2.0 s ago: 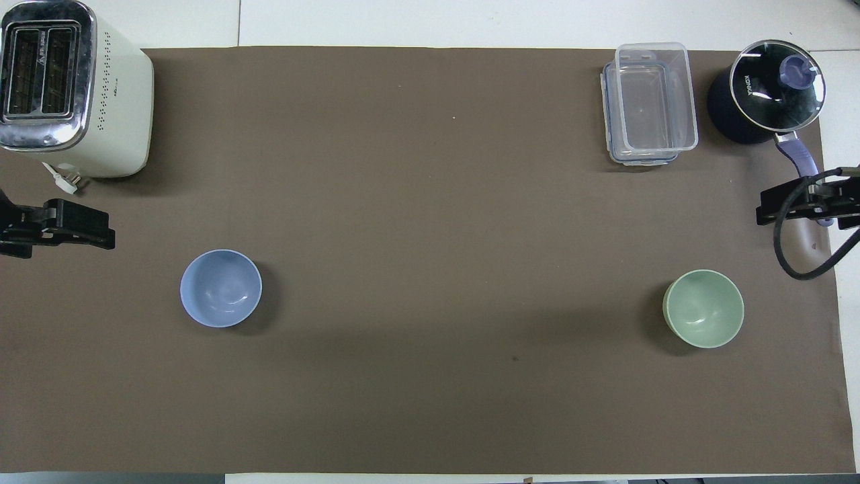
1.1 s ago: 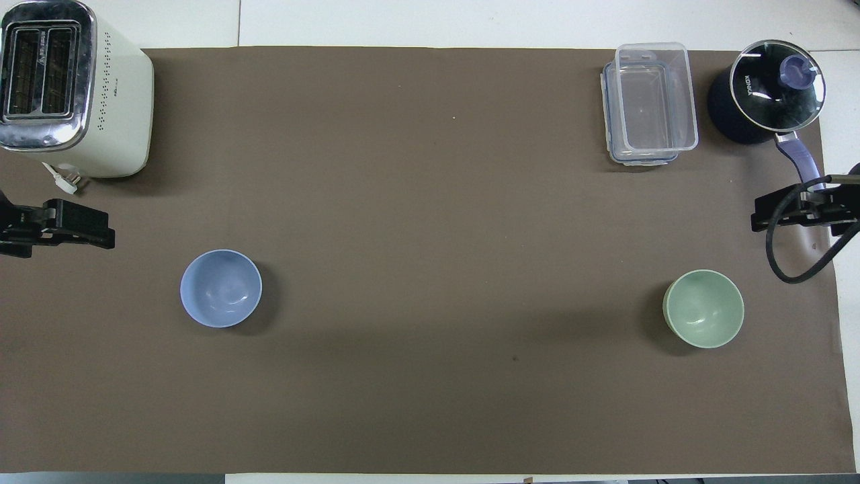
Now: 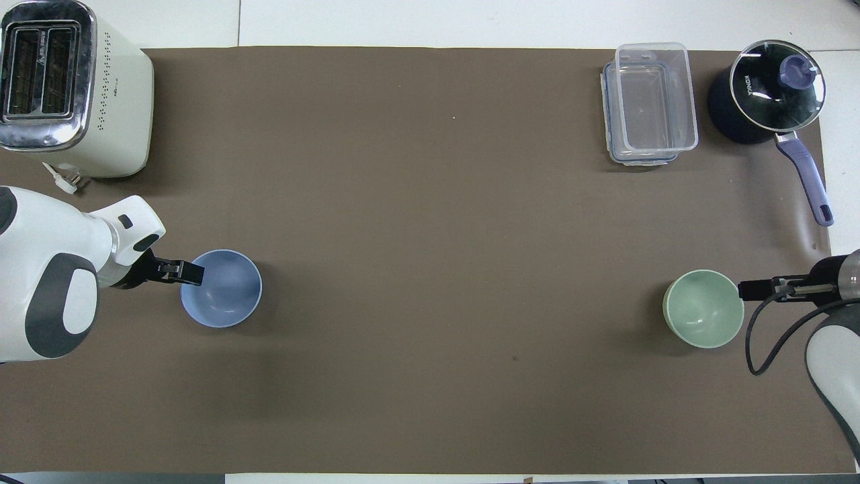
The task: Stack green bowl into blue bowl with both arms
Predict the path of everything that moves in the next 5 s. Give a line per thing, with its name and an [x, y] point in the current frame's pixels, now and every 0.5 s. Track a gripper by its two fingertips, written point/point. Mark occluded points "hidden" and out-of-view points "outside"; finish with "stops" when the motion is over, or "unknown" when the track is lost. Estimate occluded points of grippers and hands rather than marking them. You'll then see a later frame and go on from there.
blue bowl: [220, 288] [221, 288] [224, 289] [223, 275] [332, 259] [419, 285] [444, 294] stops
green bowl: [704, 308] [704, 308] [704, 308] [704, 308] [710, 298] [687, 256] [639, 237] [620, 234] [542, 244] [449, 270] [445, 283]
robot's left gripper: [190, 277]/[140, 273] [202, 279]/[155, 274] [203, 286]/[174, 282] [184, 272]/[182, 272] [288, 251]/[286, 251] [391, 295]/[388, 295] [406, 295]/[404, 296] [420, 292]/[386, 295] [263, 239]/[205, 246] [138, 231]/[72, 239] [81, 232]/[0, 237]
robot's right gripper: [800, 287]/[741, 291] [777, 295]/[724, 298] [767, 298]/[719, 301] [743, 303]/[724, 304] [744, 298]/[742, 298] [732, 249]/[730, 249] [682, 240]/[679, 239] [663, 238]/[660, 238] [587, 246]/[584, 245] [490, 268]/[488, 268] [486, 285]/[484, 286]

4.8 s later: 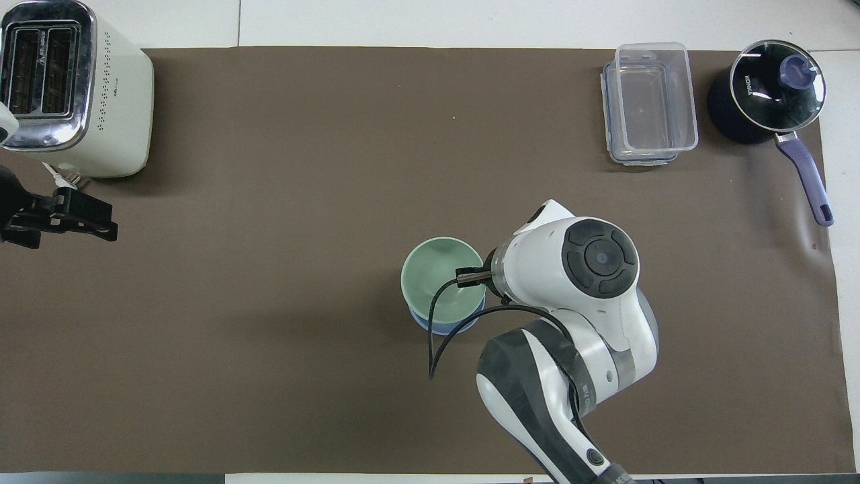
robot's left gripper: [98, 230]/[22, 237] [68, 243]/outside [81, 220]/[4, 225] [86, 218]/[9, 222] [90, 223]/[14, 226] [84, 229]/[6, 233] [82, 236]/[4, 240] stops
robot's right gripper: [483, 278]/[480, 278] [487, 287]/[485, 288] [486, 289]/[484, 290] [483, 292]/[481, 292] [496, 289]/[469, 292] [581, 262]/[528, 257] [715, 224]/[654, 211] [803, 199]/[731, 189] [799, 198]/[724, 191] [800, 204]/[725, 197] [802, 216]/[727, 204]

